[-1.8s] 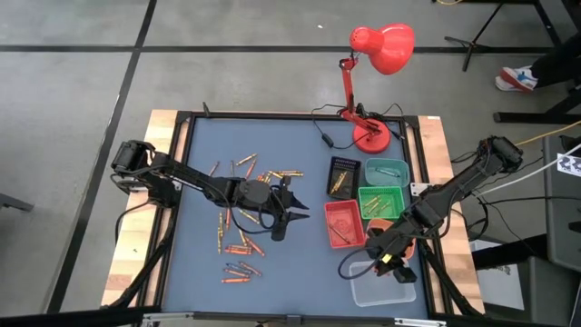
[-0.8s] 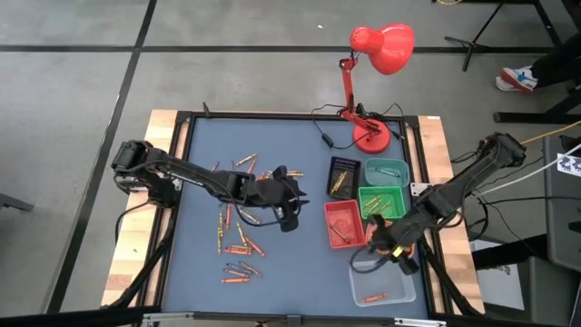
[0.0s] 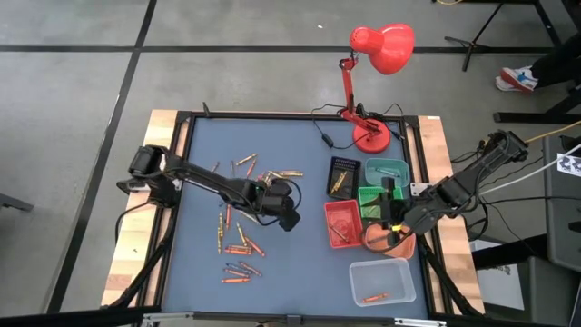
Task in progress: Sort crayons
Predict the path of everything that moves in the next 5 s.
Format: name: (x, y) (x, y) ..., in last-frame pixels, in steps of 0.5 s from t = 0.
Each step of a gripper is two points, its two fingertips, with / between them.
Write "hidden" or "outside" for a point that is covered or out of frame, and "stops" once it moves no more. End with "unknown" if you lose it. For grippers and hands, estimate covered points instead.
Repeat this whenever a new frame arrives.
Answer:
yellow-green crayon: hidden hidden hidden hidden hidden (335, 204) (344, 210) (346, 212) (347, 212) (348, 211) (354, 210)
robot's left gripper: (285, 203)/(288, 206) (281, 202)/(284, 205) (280, 202)/(283, 205) (284, 206)/(285, 206) (311, 206)/(311, 207) (338, 204)/(338, 204) (345, 211)/(345, 212) (345, 214)/(345, 214) (345, 214)/(345, 214) stops
robot's right gripper: (362, 218)/(362, 208) (362, 220)/(361, 209) (362, 220)/(361, 209) (362, 220)/(361, 209) (362, 220)/(362, 209) (362, 219)/(362, 209) (355, 214)/(356, 204) (348, 223)/(347, 211) (340, 217)/(341, 211) (341, 216)/(341, 214) (360, 207)/(360, 204)

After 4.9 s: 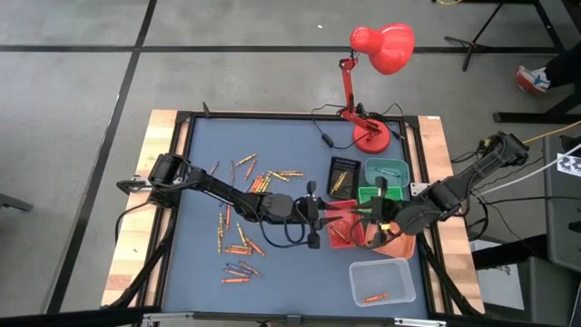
yellow-green crayon: (350, 210) (362, 210) (374, 211) (375, 211) (375, 211) (375, 211) (375, 211) (378, 212) (379, 213) hidden hidden
orange crayon: (254, 245) (254, 245) (254, 245) (254, 245) (254, 245) hidden hidden hidden hidden hidden (328, 208)
yellow crayon: (241, 235) (241, 235) (241, 235) (241, 235) hidden hidden hidden hidden hidden (231, 242) (231, 242)
robot's left gripper: (343, 211)/(343, 217) (341, 211)/(342, 217) (341, 207)/(342, 214) (316, 207)/(316, 213) (263, 226)/(263, 232) (263, 244)/(262, 249) (261, 247)/(259, 252) (263, 248)/(261, 253) (273, 245)/(273, 246) (308, 224)/(308, 225) (330, 206)/(330, 207)
robot's right gripper: (352, 210)/(352, 209) (377, 202)/(377, 200) (378, 205)/(379, 201) (377, 206)/(378, 201) (377, 207)/(378, 201) (377, 207)/(378, 201) (377, 207)/(378, 201) (376, 207)/(377, 201) (373, 209)/(374, 203) (365, 214)/(366, 208) (354, 220)/(354, 213)

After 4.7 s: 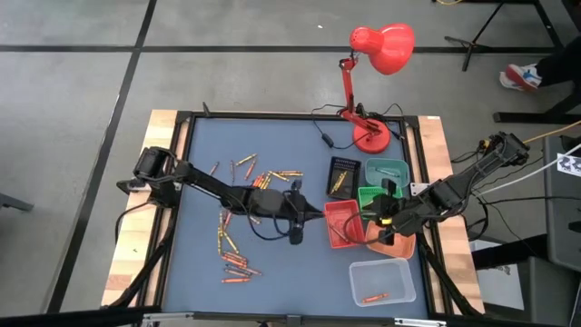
orange crayon: (325, 213) (330, 203) (330, 203) (330, 205) (329, 208) (326, 215) (341, 234) hidden (370, 292) stops
robot's left gripper: (324, 214)/(324, 215) (330, 202)/(330, 203) (329, 203)/(329, 204) (329, 204)/(329, 205) (330, 207)/(330, 208) (329, 209)/(329, 215) (327, 218)/(326, 225) (327, 215)/(326, 222) (325, 196)/(326, 202) (296, 158)/(299, 162) (239, 161)/(243, 164)
robot's right gripper: (362, 216)/(362, 210) (347, 215)/(347, 208) (329, 209)/(330, 202) (317, 213)/(317, 206) (316, 214)/(316, 210) (319, 223)/(319, 221) (350, 255)/(350, 254) (375, 279)/(373, 275) (377, 281)/(373, 274) (373, 278)/(370, 270) (373, 278)/(370, 270)

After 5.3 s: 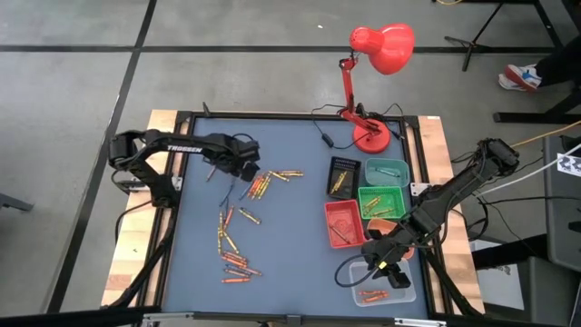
brown crayon: (232, 170) hidden hidden hidden hidden (343, 216) (346, 222) (348, 229) stops
robot's left gripper: (230, 169)/(235, 171) (230, 176)/(235, 178) (232, 176)/(233, 176) (250, 168)/(250, 168) (308, 179)/(308, 179) (336, 211)/(336, 211) (343, 215)/(344, 218) (343, 212)/(344, 217) (336, 218)/(336, 224) (306, 242)/(305, 249) (268, 266)/(266, 273)
robot's right gripper: (373, 278)/(370, 270) (373, 278)/(370, 270) (373, 278)/(370, 270) (373, 278)/(369, 270) (361, 268)/(358, 260) (357, 261)/(354, 253) stops

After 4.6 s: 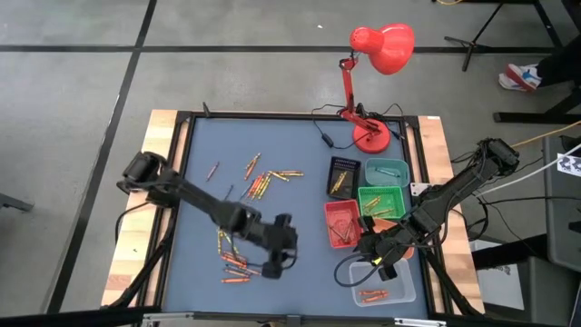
brown crayon: (251, 270) hidden hidden hidden hidden (325, 240) (340, 216) (348, 204) (346, 211) (344, 218) (343, 220)
robot's left gripper: (297, 251)/(296, 258) (264, 267)/(262, 273) (260, 270)/(258, 276) (261, 269)/(260, 273) (274, 257)/(274, 258) (320, 246)/(320, 246) (342, 212)/(342, 212) (347, 201)/(347, 202) (346, 210)/(347, 211) (341, 227)/(341, 233) (272, 270)/(270, 275)

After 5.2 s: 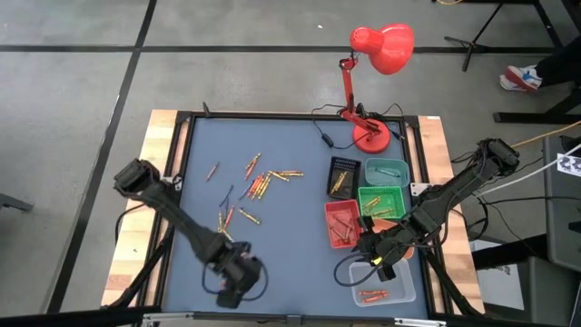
robot's left gripper: (245, 280)/(243, 286) (226, 277)/(225, 283) (227, 279)/(226, 285) (227, 279)/(227, 284) (228, 279)/(227, 285) (232, 281)/(231, 286) (237, 282)/(236, 286) (245, 280)/(244, 285) (248, 276)/(248, 280) (252, 271)/(251, 276) (246, 277)/(246, 282)
robot's right gripper: (355, 260)/(353, 252) (354, 262)/(351, 253) (348, 266)/(345, 257) (324, 267)/(321, 257) (317, 273)/(315, 263) stops

